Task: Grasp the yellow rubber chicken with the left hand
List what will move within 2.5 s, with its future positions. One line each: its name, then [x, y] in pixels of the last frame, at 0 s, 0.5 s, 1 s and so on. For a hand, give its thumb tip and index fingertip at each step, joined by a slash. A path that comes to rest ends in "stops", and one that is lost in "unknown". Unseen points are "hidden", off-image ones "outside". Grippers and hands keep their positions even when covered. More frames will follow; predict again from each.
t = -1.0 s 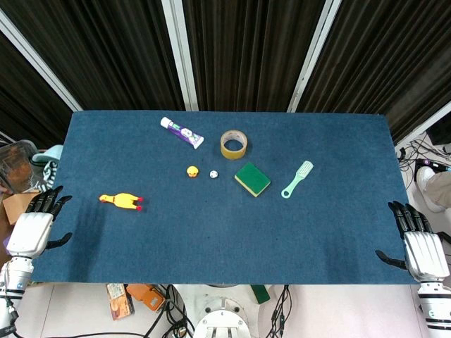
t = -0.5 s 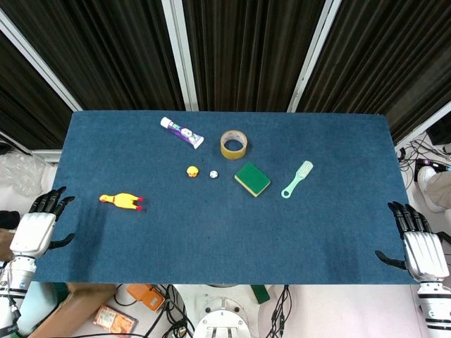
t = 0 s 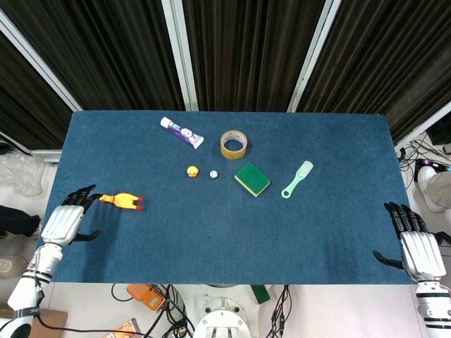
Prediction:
yellow rubber chicken: [123, 201] [123, 201] [123, 201] [123, 201] [119, 200] [110, 199]
left robot hand: [99, 231]/[101, 195] [125, 222]/[130, 189] [134, 217]/[139, 192] [133, 214]/[138, 193] [126, 212]/[131, 194] [117, 210]/[123, 193]

